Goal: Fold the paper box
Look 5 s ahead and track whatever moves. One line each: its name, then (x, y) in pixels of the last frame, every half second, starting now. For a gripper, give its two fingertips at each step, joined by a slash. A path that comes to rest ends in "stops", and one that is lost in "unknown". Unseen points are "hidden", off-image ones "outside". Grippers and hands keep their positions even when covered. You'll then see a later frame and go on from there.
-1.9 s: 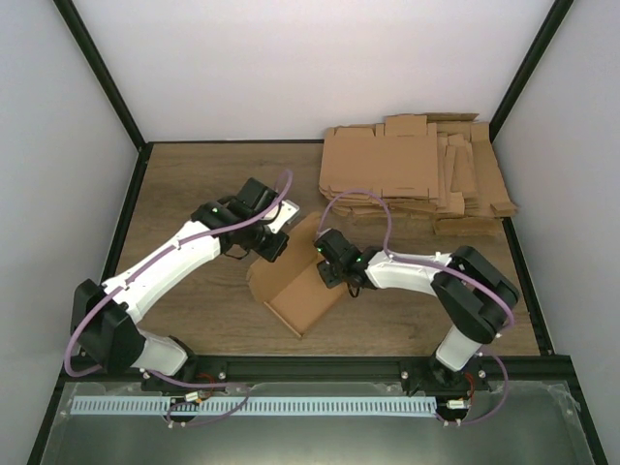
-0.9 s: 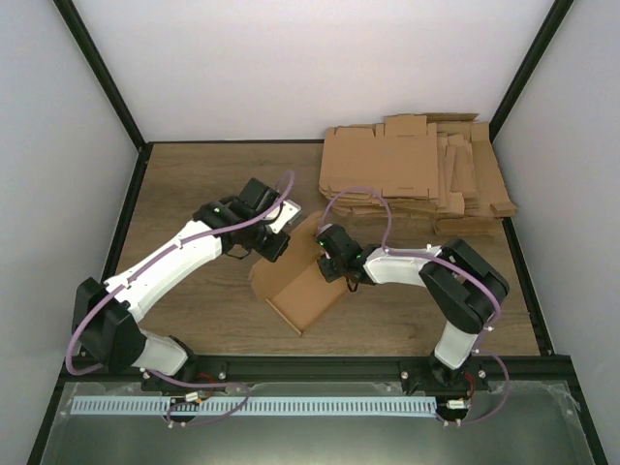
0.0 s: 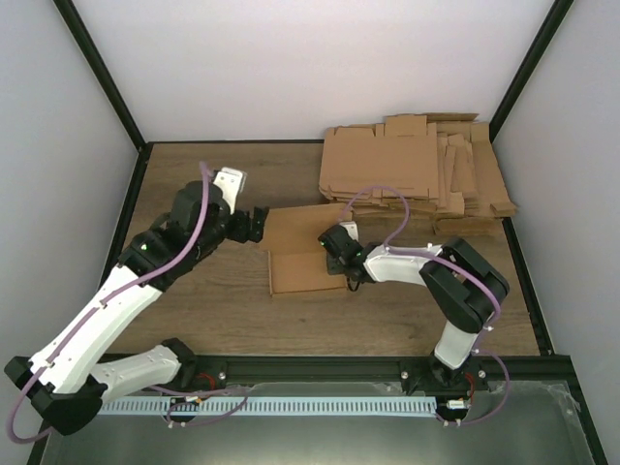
robot's left gripper: (229, 197)/(269, 208) (214, 221)/(253, 220) (223, 230)/(259, 230) (220, 225)/(252, 222) (242, 221)/(265, 222) (253, 210)/(271, 211) (264, 209)/(273, 210) (269, 214)/(271, 214) (272, 217)/(272, 217) (278, 206)/(279, 206) (278, 217)/(279, 217)
robot's right gripper: (341, 256)/(343, 256) (325, 247)/(352, 249) (335, 237)/(369, 234) (354, 218)/(383, 216) (348, 216)/(372, 213) (340, 209)/(358, 203) (341, 216)/(349, 214) (343, 219)/(349, 218) (344, 220)/(345, 220) (349, 211)/(349, 211) (348, 214)/(349, 214)

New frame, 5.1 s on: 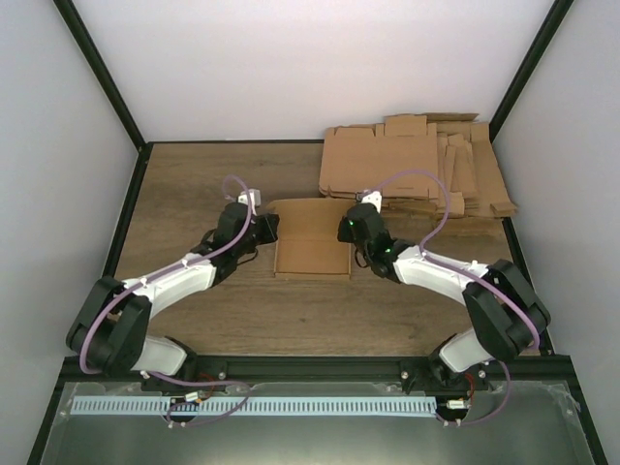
brown cardboard box: (312, 239) (310, 246) (308, 252) (308, 251) (306, 246) (304, 244) (305, 252) (305, 259) (303, 263) stops
robot's left gripper: (278, 218)/(279, 218) (276, 229)/(277, 229) (276, 238)/(277, 238) (276, 239)/(277, 239) (276, 239)/(277, 239) (273, 246)/(282, 245) (255, 235)/(287, 241) (270, 221)/(298, 240) (286, 221)/(302, 239) (296, 231)/(307, 244) (300, 238)/(308, 247)
robot's right gripper: (348, 216)/(348, 216) (346, 222)/(346, 222) (345, 229)/(345, 229) (345, 228)/(345, 228) (343, 230)/(343, 230) (341, 233)/(342, 233) (335, 239)/(336, 239) (335, 241)/(335, 241) (331, 241)/(331, 241) stops

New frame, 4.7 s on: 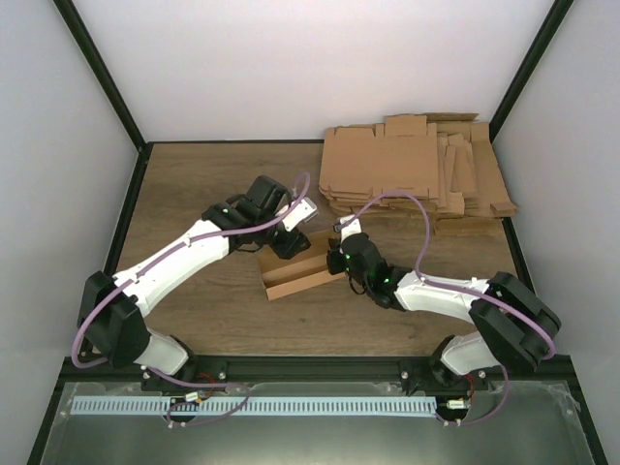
brown cardboard box: (301, 264) (304, 270) (307, 275) (310, 280) (311, 280) (309, 279) (306, 278) (306, 277) (305, 276) (303, 275) (301, 271)
robot's left gripper: (298, 233)/(308, 245) (302, 242)/(305, 245) (312, 253)/(312, 253) (317, 258)/(317, 258) (319, 260)/(319, 260) (318, 263)/(318, 263) (318, 263)/(318, 264) (320, 267)/(320, 267) (319, 272)/(320, 273) (319, 279)/(320, 280) (315, 270)/(332, 283)
robot's right gripper: (330, 242)/(330, 242) (330, 242)/(330, 242) (332, 254)/(338, 252) (334, 261)/(347, 256) (339, 274)/(359, 269) (337, 293)/(355, 292) (339, 315)/(354, 316) (327, 308)/(339, 309) (339, 288)/(351, 291) (364, 253)/(379, 255) (350, 248)/(362, 249)

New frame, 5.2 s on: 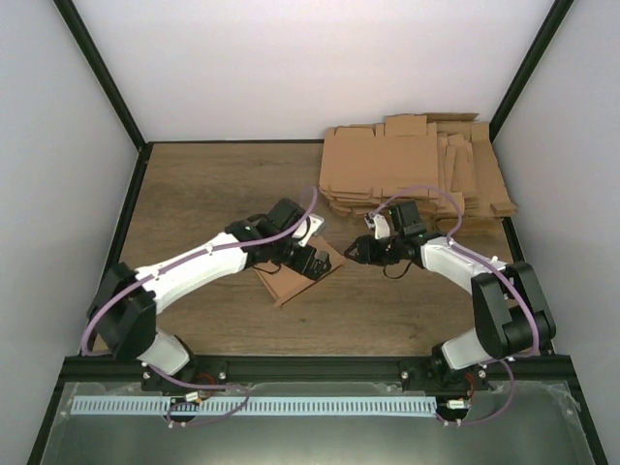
robot's left gripper: (301, 252)/(329, 267) (256, 245)/(286, 239) (267, 279)/(282, 270) (266, 292)/(278, 283) (275, 294)/(283, 286) (276, 291)/(282, 286) (277, 291)/(283, 287) (269, 288)/(276, 285) (262, 285)/(270, 282) (256, 286)/(265, 282) (259, 285)/(272, 279)
robot's right gripper: (346, 254)/(356, 255) (345, 253)/(354, 254) (340, 249)/(352, 249) (331, 247)/(343, 246) (328, 253)/(336, 253) (333, 261)/(340, 260) (334, 263)/(340, 262) (333, 265)/(337, 265) (332, 265)/(336, 265) (334, 265)/(340, 264) (337, 266)/(348, 265)

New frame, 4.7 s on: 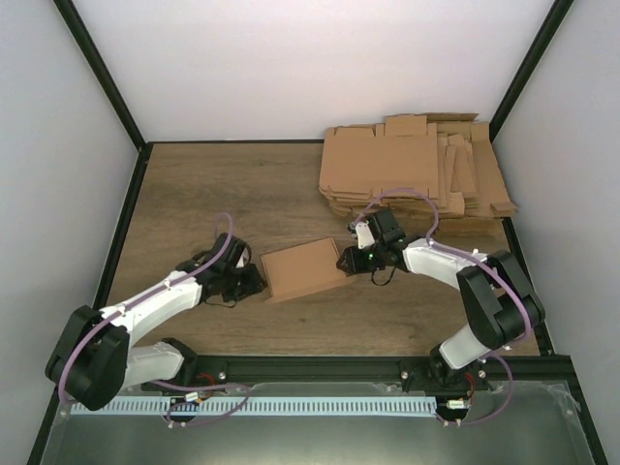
brown cardboard box: (305, 270) (305, 270) (306, 272) (307, 273) (308, 274) (308, 274) (308, 274) (308, 275) (306, 278) (303, 285) (301, 287)
robot's left gripper: (256, 288)/(266, 284) (262, 287)/(275, 282) (270, 290)/(276, 287) (270, 288)/(276, 286) (272, 284)/(279, 282) (257, 269)/(282, 265) (252, 271)/(279, 268) (257, 277)/(283, 273) (266, 267)/(291, 263) stops
robot's right gripper: (337, 266)/(346, 265) (337, 263)/(348, 262) (339, 269)/(343, 269) (340, 272)/(345, 272) (341, 272)/(346, 272) (342, 281)/(355, 282) (323, 237)/(345, 232) (308, 239)/(332, 236) (311, 260)/(330, 257) (321, 275)/(334, 274) (327, 272)/(333, 273)

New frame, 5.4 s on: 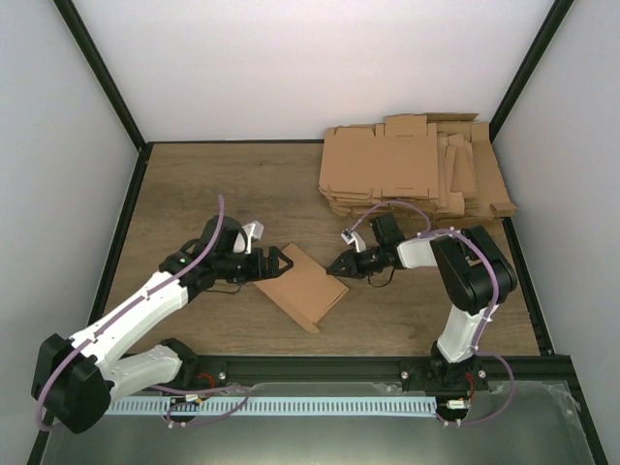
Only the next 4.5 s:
brown cardboard box: (301, 287) (321, 251) (325, 250) (326, 250) (326, 250) (325, 250) (325, 250) (326, 250) (326, 250) (321, 251)
robot's left gripper: (266, 270)/(293, 264) (246, 242)/(264, 236) (279, 271)/(284, 269) (279, 255)/(287, 253) (274, 255)/(283, 253) (275, 255)/(285, 254) (277, 255)/(286, 254) (276, 257)/(286, 256) (263, 230)/(274, 230) (231, 203)/(249, 202)
robot's right gripper: (328, 271)/(333, 272) (336, 264)/(340, 264) (334, 253)/(339, 253) (335, 226)/(342, 227) (328, 195)/(354, 188) (312, 216)/(342, 201) (306, 244)/(334, 223) (316, 249)/(336, 235) (320, 250)/(331, 240) (304, 249)/(312, 239)

